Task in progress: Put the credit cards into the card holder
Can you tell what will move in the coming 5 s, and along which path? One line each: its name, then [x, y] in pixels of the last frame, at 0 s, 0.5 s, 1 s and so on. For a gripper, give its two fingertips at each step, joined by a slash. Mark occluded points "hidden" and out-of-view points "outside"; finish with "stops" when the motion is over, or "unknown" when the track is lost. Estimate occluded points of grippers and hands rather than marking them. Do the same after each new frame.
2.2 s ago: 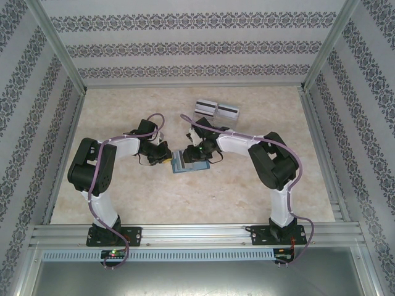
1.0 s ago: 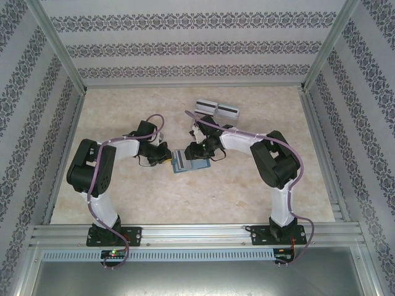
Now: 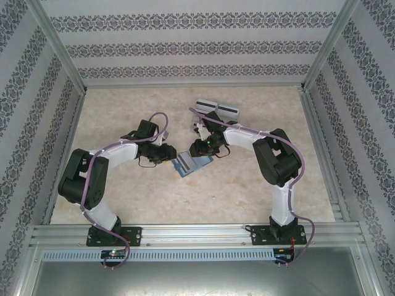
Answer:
robot's left gripper: [172, 159]/[177, 158] [176, 164]/[181, 166] [177, 163]/[183, 167] [178, 164]/[183, 168] [177, 164]/[183, 169] [178, 166]/[180, 167] [176, 168]/[176, 168] [177, 166]/[177, 166] [175, 168]/[175, 168] [173, 168]/[173, 168] [176, 166]/[178, 167]

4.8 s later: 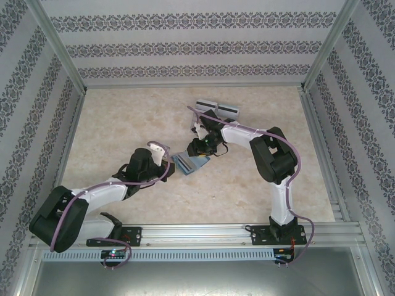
teal card holder: [190, 161] [191, 161] [191, 161] [192, 162] [188, 163] [183, 164] stops
white card with black stripe: [185, 162] [186, 163] [186, 164] [186, 165] [183, 167] [180, 169] [179, 170] stops
robot's left gripper: [174, 164]/[176, 165] [177, 170]/[179, 171] [175, 168]/[183, 171] [179, 167]/[188, 169] [174, 160]/[184, 162] [164, 156]/[175, 158] [169, 165]/[179, 167] [170, 165]/[179, 168] [172, 166]/[177, 168] [173, 167]/[174, 167] [170, 169]/[170, 169]
robot's right gripper: [190, 155]/[197, 155] [191, 154]/[198, 154] [202, 144]/[210, 145] [198, 152]/[206, 153] [189, 152]/[196, 153] [183, 152]/[190, 153] [184, 152]/[191, 153] [185, 152]/[192, 153] [185, 152]/[192, 153] [185, 152]/[192, 153] [181, 150]/[188, 152]

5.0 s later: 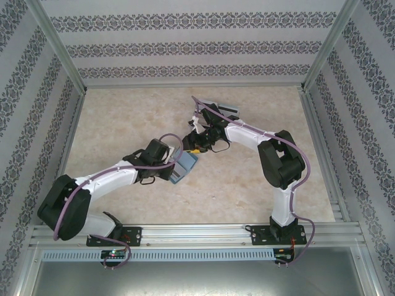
teal card holder: [182, 165] [183, 163] [182, 163] [179, 165] [176, 170] [175, 171] [174, 171] [174, 171] [176, 176] [175, 179] [175, 180]
robot's left gripper: [170, 169]/[170, 169] [170, 167]/[171, 167] [169, 168]/[169, 168] [169, 167]/[169, 167] [169, 166]/[169, 166] [167, 169]/[167, 169] [153, 164]/[167, 166] [165, 147]/[168, 147] [170, 161]/[173, 161] [165, 169]/[168, 169] [163, 173]/[167, 173]
robot's right gripper: [182, 150]/[188, 152] [191, 149]/[197, 152] [187, 153]/[194, 156] [182, 155]/[188, 157] [174, 160]/[180, 161] [169, 167]/[176, 168] [170, 167]/[176, 169] [170, 167]/[176, 169] [172, 168]/[178, 170] [181, 180]/[187, 180] [181, 194]/[188, 193]

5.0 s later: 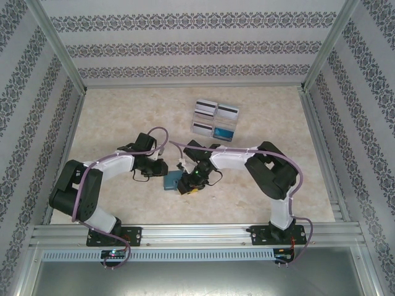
teal card holder: [175, 180] [176, 171] [179, 155] [183, 154] [187, 153] [189, 152] stops
robot's left gripper: [163, 173]/[167, 173] [162, 170]/[166, 169] [169, 168]/[172, 168] [183, 164]/[187, 164] [178, 146]/[182, 145] [183, 147]/[186, 147] stops
robot's right gripper: [181, 194]/[188, 193] [182, 178]/[188, 179] [183, 152]/[189, 153] [190, 145]/[196, 146] [191, 143]/[197, 143] [195, 148]/[200, 149] [195, 148]/[200, 149] [192, 149]/[198, 150] stops

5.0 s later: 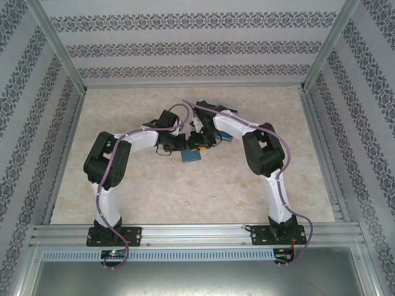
robot's left gripper: [185, 148]/[186, 148] [185, 148]/[185, 148] [185, 148]/[185, 148] [185, 148]/[185, 148] [185, 148]/[185, 148] [182, 146]/[182, 146] [179, 138]/[179, 138] [177, 143]/[178, 143] [178, 145]/[179, 145] stops

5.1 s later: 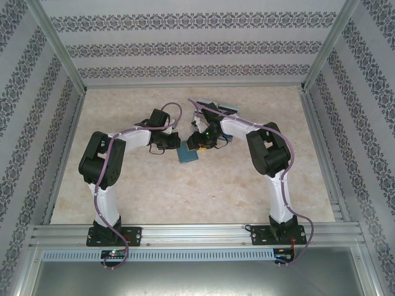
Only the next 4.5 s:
robot's left gripper: [178, 146]/[180, 145] [179, 145]/[180, 145] [179, 146]/[180, 145] [179, 145]/[179, 145] [179, 145]/[179, 145] [176, 134]/[182, 133] [141, 125]/[159, 123] [103, 143]/[124, 133] [102, 152]/[123, 145] [112, 142]/[134, 141]
robot's right gripper: [189, 149]/[196, 149] [188, 150]/[196, 150] [188, 151]/[196, 150] [187, 152]/[195, 151] [186, 152]/[195, 151] [191, 139]/[200, 138] [231, 118]/[249, 117] [266, 122]/[288, 128] [267, 124]/[288, 130] [259, 135]/[280, 137]

